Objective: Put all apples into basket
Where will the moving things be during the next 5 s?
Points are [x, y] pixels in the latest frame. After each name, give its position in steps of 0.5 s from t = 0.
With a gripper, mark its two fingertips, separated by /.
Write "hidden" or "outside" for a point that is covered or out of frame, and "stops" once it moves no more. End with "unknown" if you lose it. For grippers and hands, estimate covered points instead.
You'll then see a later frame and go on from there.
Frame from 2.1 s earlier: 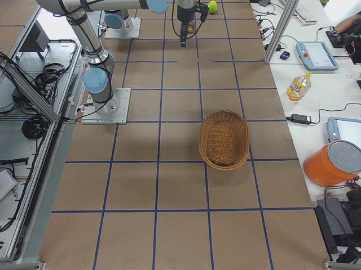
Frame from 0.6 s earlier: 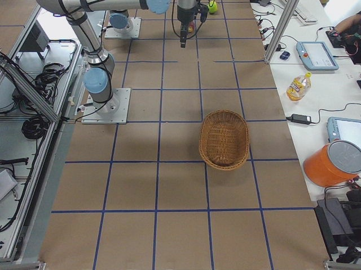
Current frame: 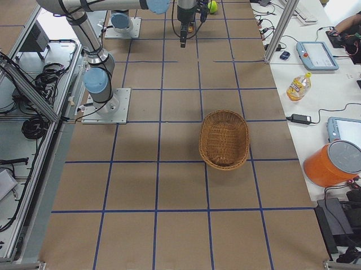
red-yellow apple: [190, 26] [190, 33] [190, 40] [190, 47] [189, 59] [189, 69] [189, 71] [189, 73] stops
robot's left gripper: [192, 19]/[192, 25] [190, 22]/[190, 28] [191, 24]/[192, 28] [189, 41]/[190, 46] [188, 55]/[189, 60] [190, 50]/[191, 57] [194, 24]/[194, 31] [195, 3]/[196, 9] outside/[193, 2] outside/[191, 1] outside/[190, 4]
robot's right gripper: [185, 36]/[183, 47] [185, 36]/[183, 47] [185, 36]/[183, 47] [185, 36]/[183, 47] [186, 36]/[185, 47] [186, 39]/[185, 50] [190, 50]/[187, 62] [197, 56]/[194, 67] [198, 61]/[195, 71] [196, 65]/[193, 74] [195, 66]/[192, 76]

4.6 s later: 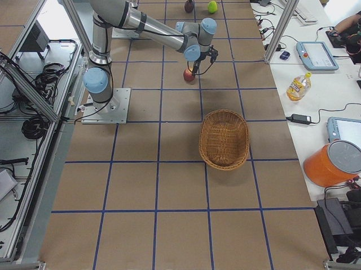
red-yellow apple: [190, 74] [190, 74] [193, 77] [202, 83] [212, 90] [220, 102] [222, 125] [224, 149] [225, 156] stops
dark red apple: [189, 6] [189, 6] [189, 8] [191, 13] [192, 18] [194, 26] [195, 40] [196, 55] hidden hidden hidden
robot's left gripper: outside/[190, 2] outside/[190, 4] [190, 2]/[188, 7] outside/[190, 4] [196, 1]/[194, 6] [191, 24]/[193, 30] [186, 45]/[189, 52] [187, 48]/[191, 56] [197, 23]/[200, 30] [202, 2]/[203, 9] outside/[206, 6]
robot's right gripper: [196, 65]/[193, 75] [194, 66]/[191, 76] [191, 70]/[188, 79] [193, 68]/[190, 76] [211, 68]/[208, 78] [220, 102]/[219, 114] [220, 140]/[221, 152] [223, 149]/[225, 162] [225, 148]/[227, 163] [228, 118]/[229, 132] [224, 71]/[220, 83]

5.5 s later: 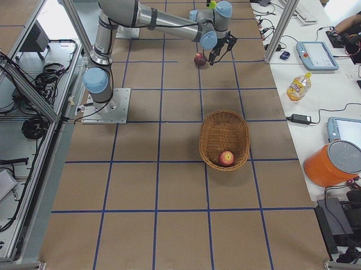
dark red apple: [200, 59] [200, 59] [200, 59] [202, 60] [208, 66] [214, 71] [216, 94] [217, 117] [219, 141] [217, 146] [215, 149]
green apple: [212, 7] [212, 7] [213, 6] [213, 7] [207, 12] [202, 18] [199, 32] [197, 46] [195, 60] stops
robot's left gripper: outside/[208, 6] [210, 2]/[210, 9] [213, 2]/[213, 9] [214, 1]/[214, 7] [210, 4]/[210, 9] [201, 14]/[202, 19] [193, 37]/[197, 43] [191, 53]/[195, 59] [193, 50]/[197, 57] [200, 35]/[204, 42] [202, 11]/[203, 18]
robot's right gripper: [217, 55]/[211, 64] [210, 53]/[204, 61] [206, 54]/[200, 62] [203, 55]/[197, 63] [206, 52]/[200, 60] [217, 69]/[213, 78] [221, 107]/[220, 119] [220, 133]/[222, 146] [219, 137]/[221, 151] [222, 126]/[224, 141] [221, 81]/[220, 93]

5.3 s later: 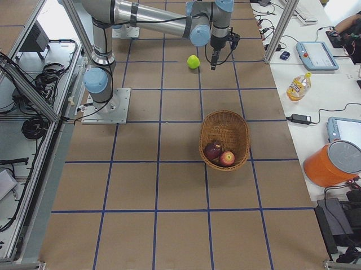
green apple: [193, 62] [193, 62] [193, 62] [193, 62] [193, 62] [193, 62] [194, 62] [196, 61] [199, 60] [202, 60] [217, 83]
robot's left gripper: [199, 0]/[200, 7] outside outside stops
robot's right gripper: [216, 60]/[213, 70] [210, 52]/[204, 60] [206, 50]/[198, 58] [201, 50]/[197, 59] [198, 51]/[197, 61] [193, 52]/[194, 61] [192, 55]/[194, 64] [192, 57]/[194, 65] [194, 57]/[196, 66] [201, 54]/[203, 63] [221, 64]/[221, 74]

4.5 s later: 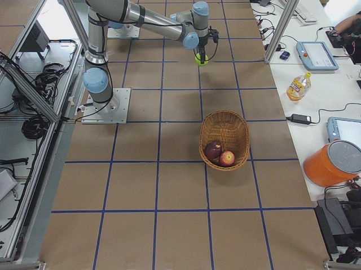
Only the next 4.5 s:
green apple: [201, 59] [216, 82] [227, 101] [226, 114] [226, 126] [226, 135] stops
robot's right gripper: [200, 55]/[202, 63] [220, 62]/[220, 73] [228, 99]/[228, 112] [227, 117]/[227, 130] [228, 123]/[227, 137] [225, 120]/[224, 134] [213, 86]/[210, 99] [200, 51]/[198, 63] [193, 37]/[192, 48] [189, 37]/[189, 48]

